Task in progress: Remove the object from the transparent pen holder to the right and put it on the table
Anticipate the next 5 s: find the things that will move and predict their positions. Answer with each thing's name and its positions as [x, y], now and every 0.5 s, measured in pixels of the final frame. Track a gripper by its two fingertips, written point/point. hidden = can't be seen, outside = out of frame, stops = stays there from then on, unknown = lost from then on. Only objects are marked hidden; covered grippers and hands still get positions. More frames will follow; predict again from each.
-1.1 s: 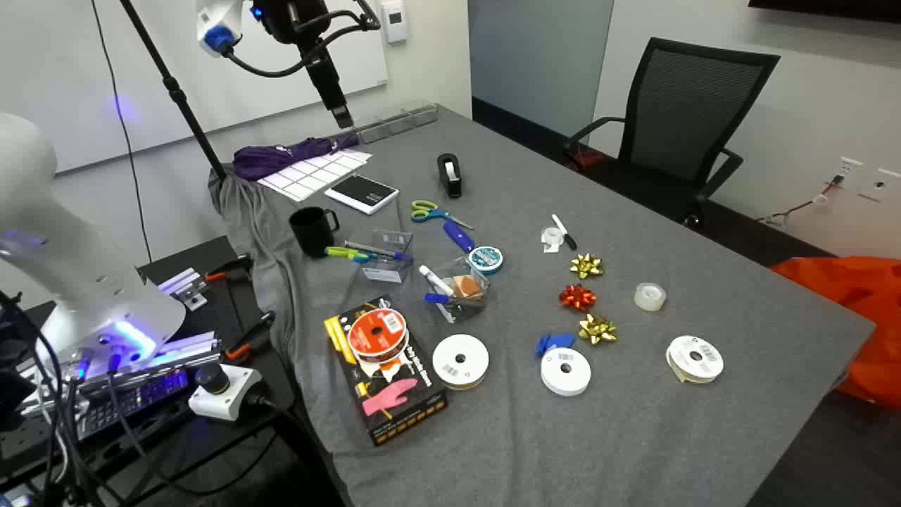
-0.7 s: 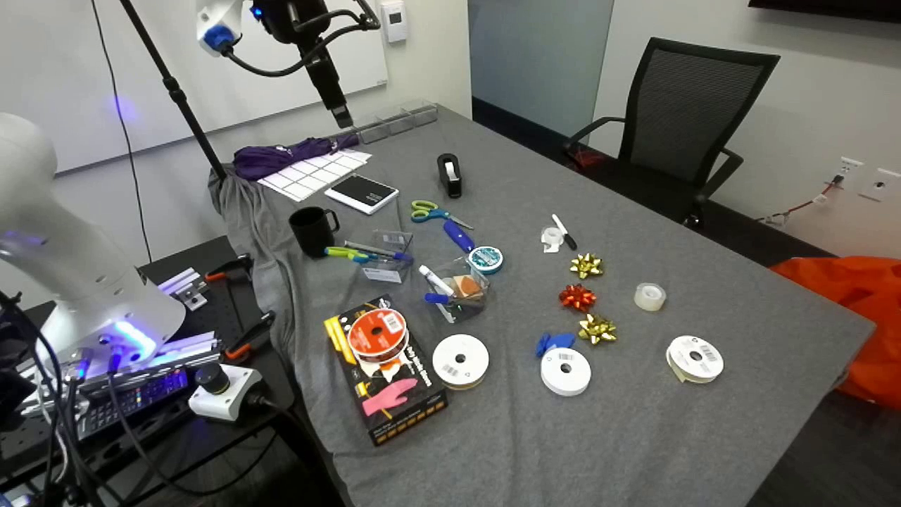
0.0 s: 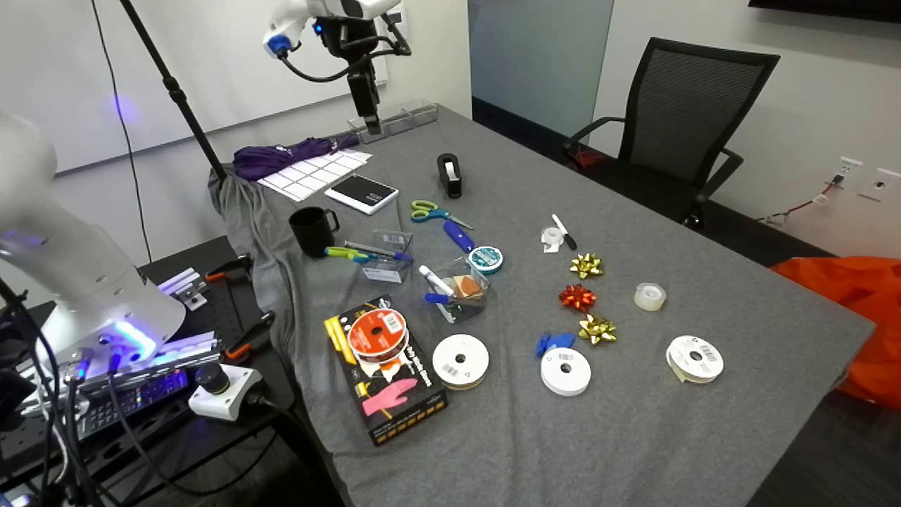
gripper: [376, 130]/[374, 104] [430, 147]/[417, 126] [466, 163]/[444, 146] [465, 167]/[442, 149] [464, 212]/[437, 188] [470, 239]/[434, 219] [479, 255]/[440, 242] [482, 269]/[442, 260] [482, 281]/[453, 276] [482, 284]/[446, 278] [476, 285]/[447, 282]

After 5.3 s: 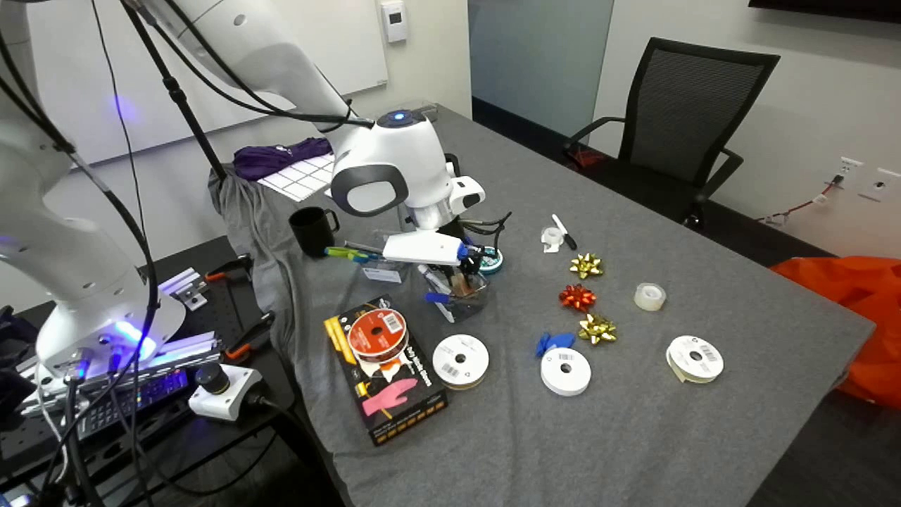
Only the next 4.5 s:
small wooden block: [465, 284] [459, 277] [452, 256] [427, 229] [426, 203] [459, 198] [500, 222] [525, 236] [517, 245] [519, 258]
gripper: [471, 284]/[454, 283] [470, 280]/[458, 279] [463, 258]/[451, 256] [432, 236]/[420, 231] [430, 204]/[422, 196] [469, 205]/[464, 196] [501, 236]/[497, 227] [523, 239]/[520, 230] [529, 250]/[521, 228] [531, 251]/[520, 226]

